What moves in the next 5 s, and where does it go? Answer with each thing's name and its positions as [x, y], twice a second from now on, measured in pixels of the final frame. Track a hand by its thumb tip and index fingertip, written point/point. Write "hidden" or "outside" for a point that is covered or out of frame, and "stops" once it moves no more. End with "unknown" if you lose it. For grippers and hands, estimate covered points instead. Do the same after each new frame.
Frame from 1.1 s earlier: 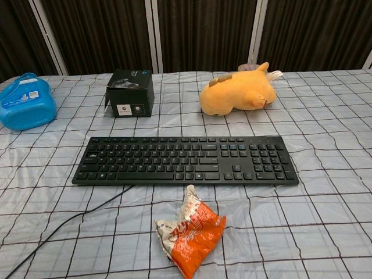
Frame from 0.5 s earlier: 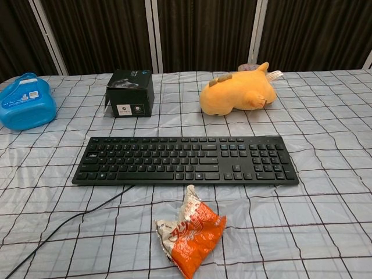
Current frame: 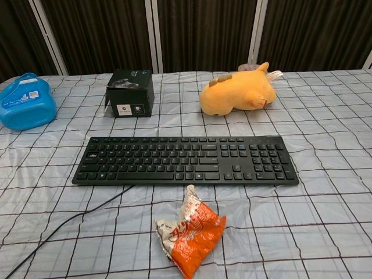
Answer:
five-fingered robot hand: outside outside [48, 135]/[93, 121] [95, 151]/[132, 148] [110, 159]/[139, 162] [113, 160]/[137, 165] [119, 160]/[142, 167] [124, 163]/[146, 169] [127, 163]/[147, 170] [116, 153]/[139, 150] [85, 130]/[119, 98]

